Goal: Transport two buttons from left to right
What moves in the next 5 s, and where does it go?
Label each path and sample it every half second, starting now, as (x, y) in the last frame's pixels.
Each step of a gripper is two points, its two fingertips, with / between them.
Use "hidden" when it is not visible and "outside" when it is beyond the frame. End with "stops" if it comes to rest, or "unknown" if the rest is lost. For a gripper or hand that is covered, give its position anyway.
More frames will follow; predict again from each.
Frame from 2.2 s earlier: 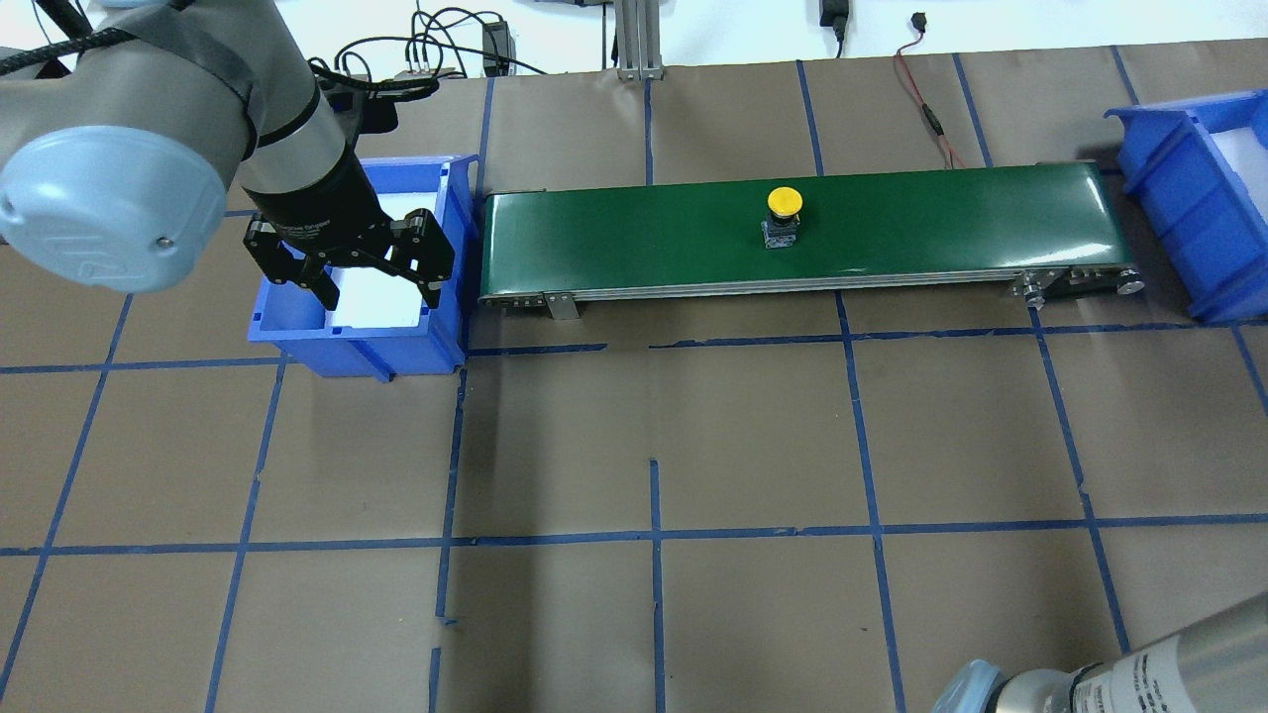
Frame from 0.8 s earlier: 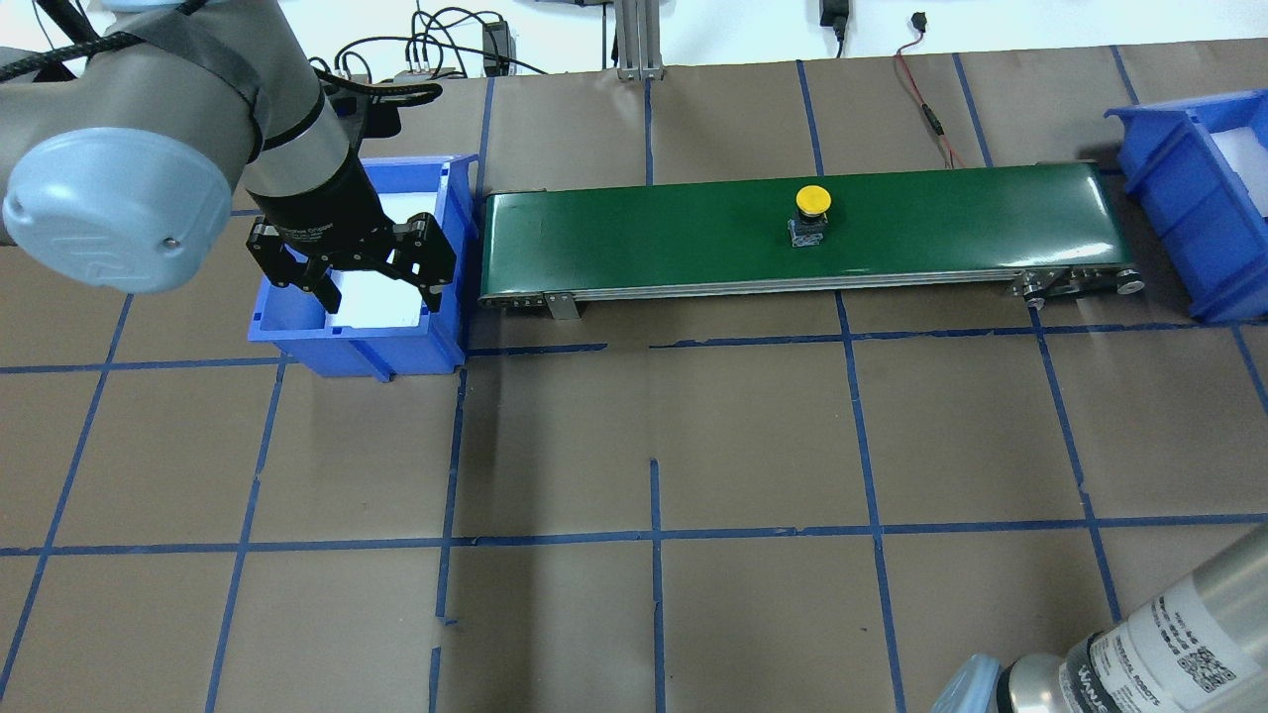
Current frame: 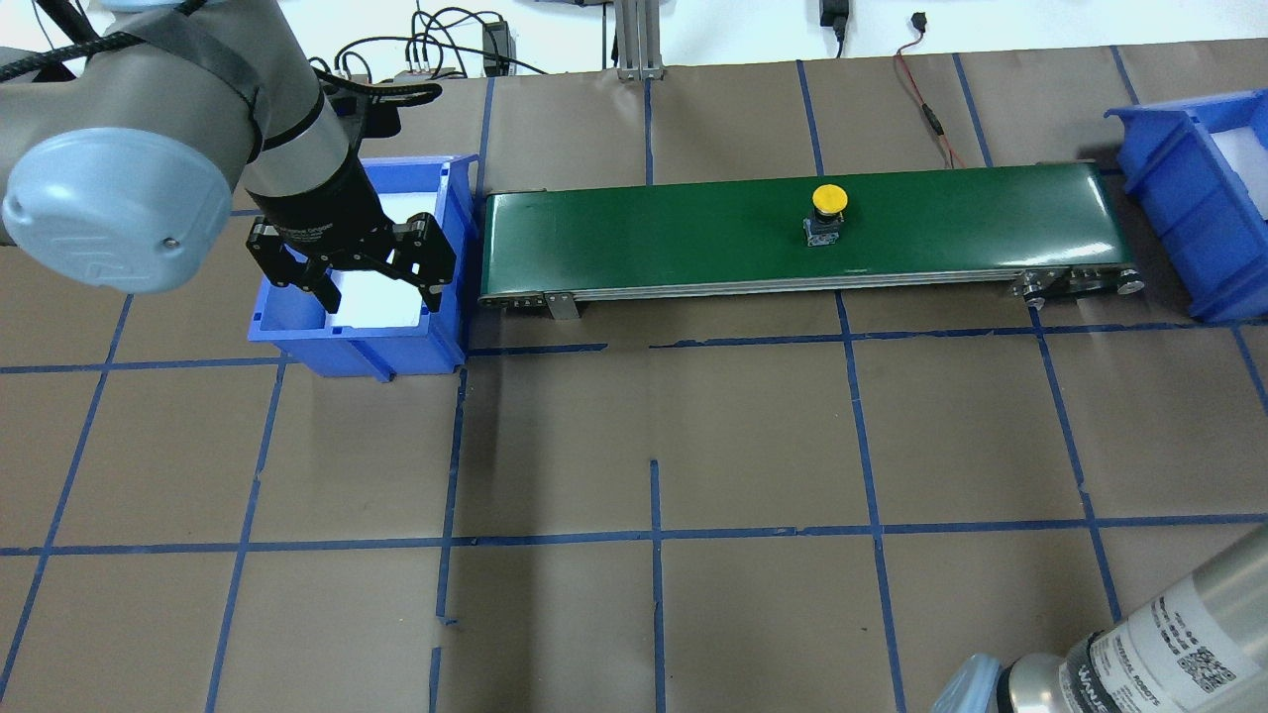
yellow push button: (826, 214) (835, 214) (845, 214) (856, 213) (865, 212) (874, 212) (885, 212) (897, 211) (906, 210) (919, 210) (927, 205)
robot's right gripper: outside outside (1254, 165)/outside (1044, 153)/(1134, 146) (972, 167)/(1057, 165) (963, 176)/(1045, 174) (949, 169)/(1028, 167) (909, 172)/(985, 171) (894, 184)/(969, 183) (892, 203)/(965, 201) (904, 207)/(962, 204)

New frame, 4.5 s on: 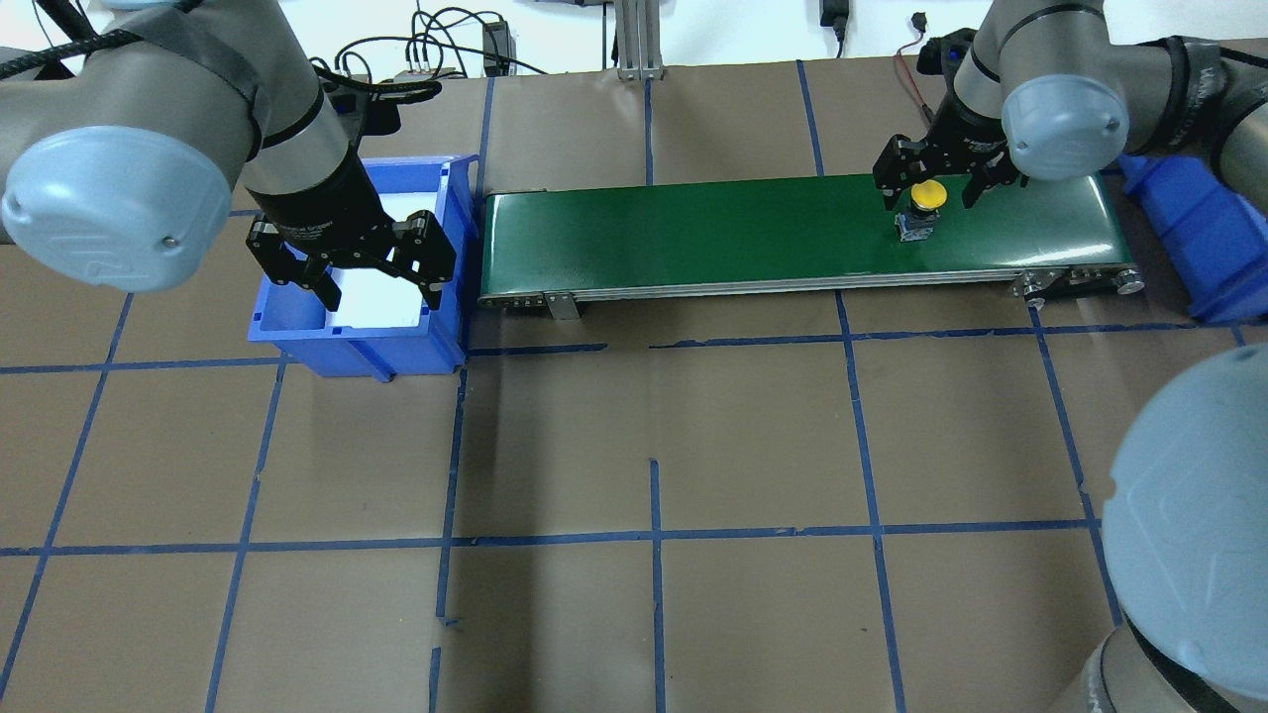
yellow push button: (919, 210) (927, 204) (936, 199) (1142, 142) hidden (1266, 155) (1262, 172) (1262, 179) (1262, 187) stops
robot's right gripper: (892, 203)/(965, 201) (905, 207)/(961, 204) (936, 189)/(965, 185) (1131, 125)/(1164, 122) outside outside (1266, 163)/outside (1258, 171)/outside (1254, 170)/outside outside outside

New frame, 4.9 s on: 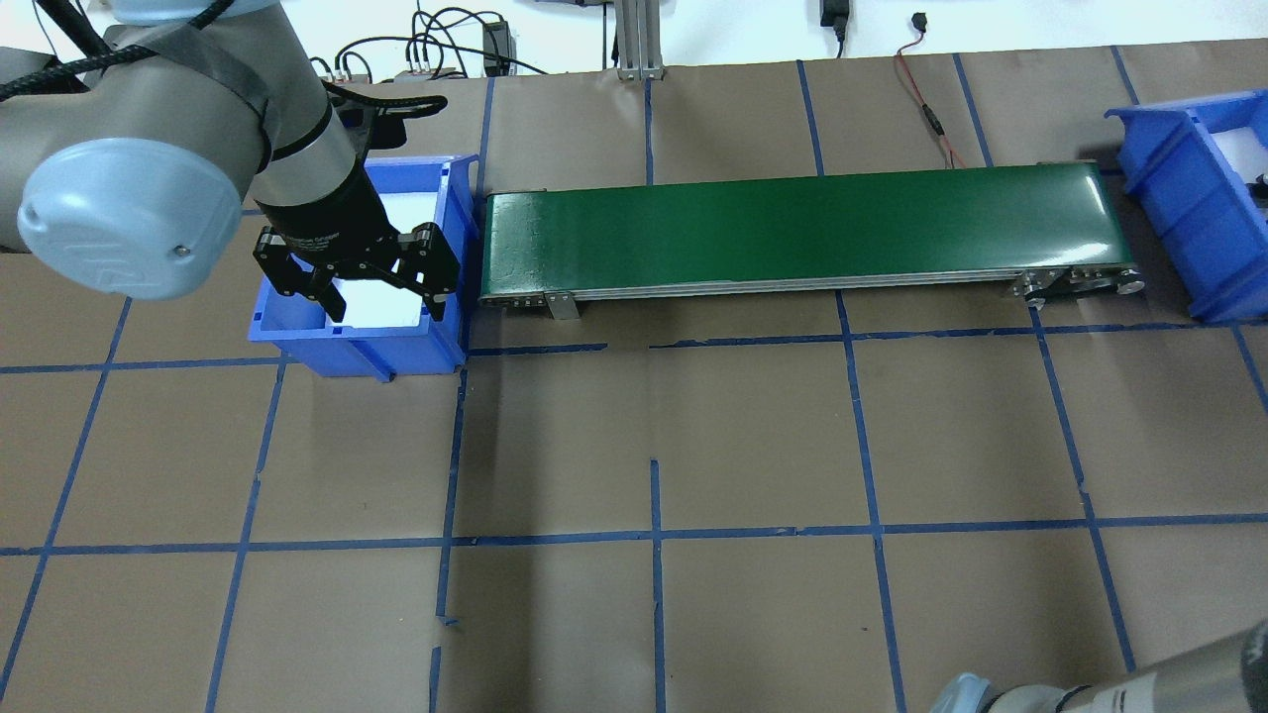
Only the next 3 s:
robot's left gripper: (346, 314)/(436, 312) (346, 313)/(436, 312) (343, 306)/(436, 304) (345, 281)/(444, 281) (347, 273)/(449, 272) stops
robot's right gripper: outside (1232, 136)/outside (1012, 178)/(1116, 142) (864, 212)/(966, 203) (864, 191)/(967, 188) (875, 185)/(978, 178) (875, 184)/(979, 177)

